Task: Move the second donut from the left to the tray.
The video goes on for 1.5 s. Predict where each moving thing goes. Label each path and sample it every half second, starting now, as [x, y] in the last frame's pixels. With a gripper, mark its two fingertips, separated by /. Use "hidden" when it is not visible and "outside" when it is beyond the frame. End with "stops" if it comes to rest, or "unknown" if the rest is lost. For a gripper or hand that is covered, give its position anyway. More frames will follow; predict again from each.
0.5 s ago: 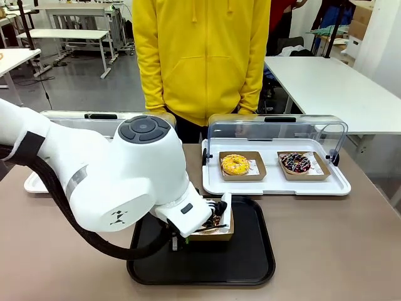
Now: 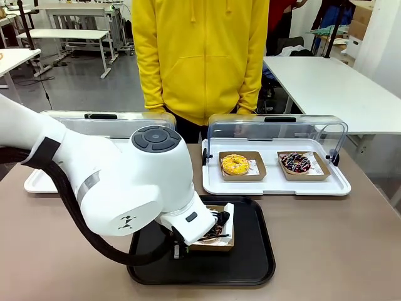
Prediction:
robot gripper: [187, 251]/[188, 213] [187, 255]/[188, 211] [184, 254]/[186, 210] [176, 243]/[178, 200]

